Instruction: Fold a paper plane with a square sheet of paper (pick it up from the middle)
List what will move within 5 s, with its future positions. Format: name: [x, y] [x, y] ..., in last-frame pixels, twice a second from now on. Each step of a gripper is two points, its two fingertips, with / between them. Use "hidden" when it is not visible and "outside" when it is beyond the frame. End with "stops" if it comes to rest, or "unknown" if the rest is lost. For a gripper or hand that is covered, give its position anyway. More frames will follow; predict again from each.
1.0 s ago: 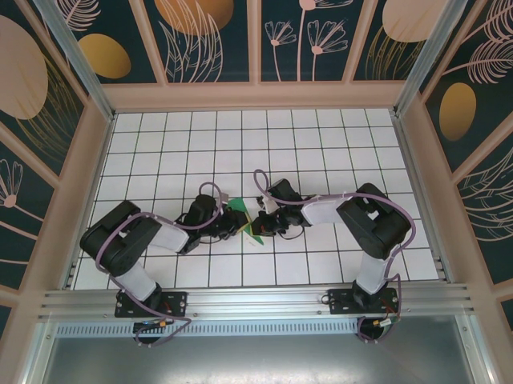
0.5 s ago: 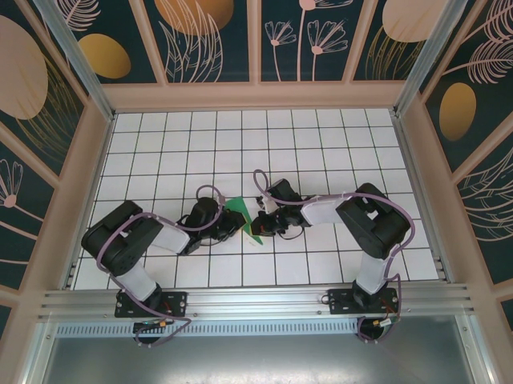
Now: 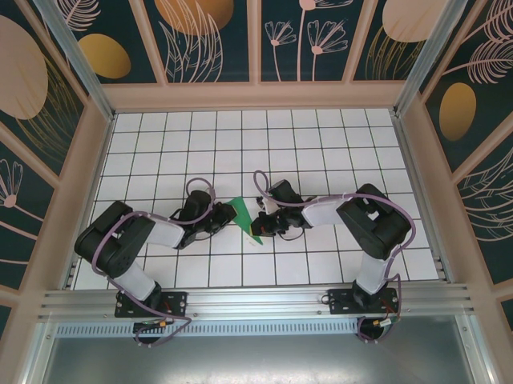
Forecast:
green paper plane: [242, 217] [243, 217] [241, 215] [240, 212] [240, 212] [240, 212] [240, 213] [238, 212] [246, 207] [257, 201] [264, 197]
robot's left gripper: [233, 215]/[235, 212] [230, 209]/[233, 207] [222, 202]/[226, 200] [217, 189]/[222, 187] [220, 207]/[225, 203] [225, 214]/[231, 209] [225, 215]/[231, 210] [223, 217]/[229, 211] [212, 209]/[219, 203] [213, 212]/[220, 205] [216, 214]/[223, 208]
robot's right gripper: [252, 234]/[253, 234] [252, 234]/[253, 234] [253, 235]/[253, 235] [251, 228]/[255, 229] [262, 205]/[269, 206] [253, 215]/[260, 214] [245, 220]/[252, 219] [241, 222]/[241, 222] [266, 201]/[267, 201] [266, 203]/[272, 203] [259, 199]/[269, 198]

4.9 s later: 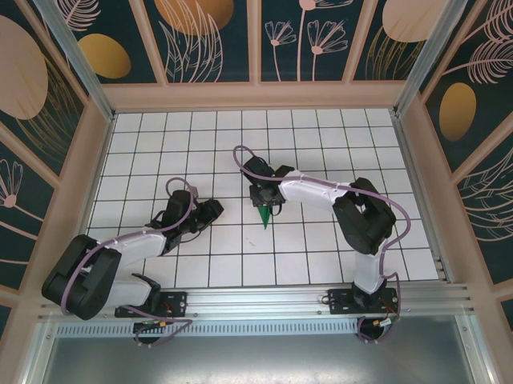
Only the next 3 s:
robot's left gripper: [215, 214]/[222, 208] [218, 213]/[225, 207] [193, 193]/[212, 184] [141, 190]/[169, 178] [135, 193]/[164, 185] [133, 182]/[162, 176] [133, 177]/[161, 171]
robot's right gripper: [259, 199]/[268, 198] [261, 191]/[275, 189] [330, 165]/[355, 175] [347, 178]/[370, 188] [349, 182]/[373, 188] [346, 175]/[371, 178] [346, 173]/[373, 177]

